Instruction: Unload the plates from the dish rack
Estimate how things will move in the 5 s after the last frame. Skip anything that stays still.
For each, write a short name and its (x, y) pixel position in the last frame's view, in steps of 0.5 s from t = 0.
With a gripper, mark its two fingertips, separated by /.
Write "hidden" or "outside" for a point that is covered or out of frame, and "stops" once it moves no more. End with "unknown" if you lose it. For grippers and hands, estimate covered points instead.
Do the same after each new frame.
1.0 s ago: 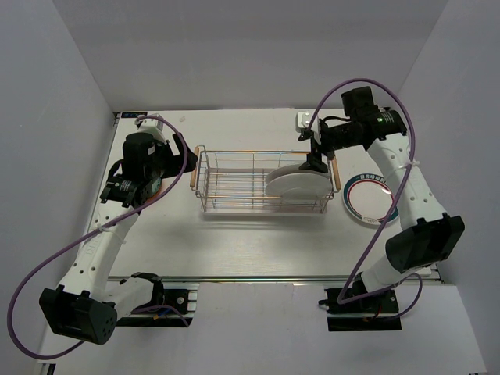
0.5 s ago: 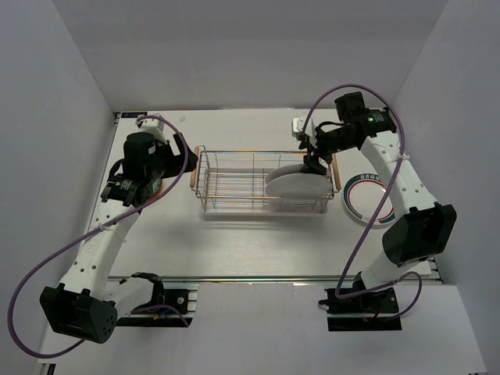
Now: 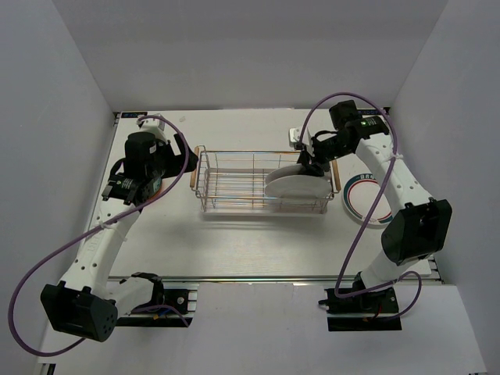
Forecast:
white plate with red characters: (297, 179) (296, 180) (295, 170) (295, 148) hidden (374, 181) (367, 193) (368, 196) (372, 198) stops
robot's left gripper: (172, 163)/(197, 157) (172, 163)/(197, 157) (172, 163)/(197, 157) (171, 162)/(197, 157) (164, 154)/(190, 146) (160, 156)/(186, 148) (161, 157)/(187, 149) (161, 157)/(187, 149) (161, 159)/(187, 150) (161, 162)/(188, 154) (160, 165)/(186, 156)
robot's right gripper: (297, 175)/(296, 165) (296, 176)/(295, 172) (296, 170)/(296, 168) (300, 152)/(300, 150) (347, 122)/(349, 122) (358, 160)/(360, 160) (350, 177)/(360, 177) (348, 168)/(372, 171) (341, 138)/(368, 136) (310, 162)/(315, 133) (301, 180)/(299, 159)

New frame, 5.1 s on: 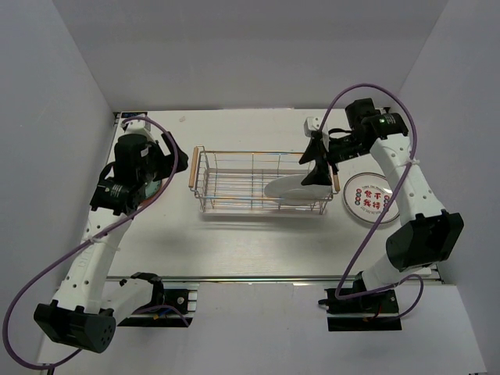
white plate with red characters: (298, 189) (298, 189) (297, 188) (298, 187) (301, 181) (302, 171) hidden (375, 169) (366, 192) (367, 195) (372, 197)
robot's right gripper: (300, 183)/(298, 163) (296, 185)/(295, 177) (293, 179)/(293, 177) (293, 182)/(293, 181) (297, 177)/(297, 176) (302, 166)/(302, 164) (346, 116)/(347, 116) (361, 147)/(362, 148) (355, 168)/(357, 169) (347, 164)/(361, 167) (351, 156)/(376, 164)

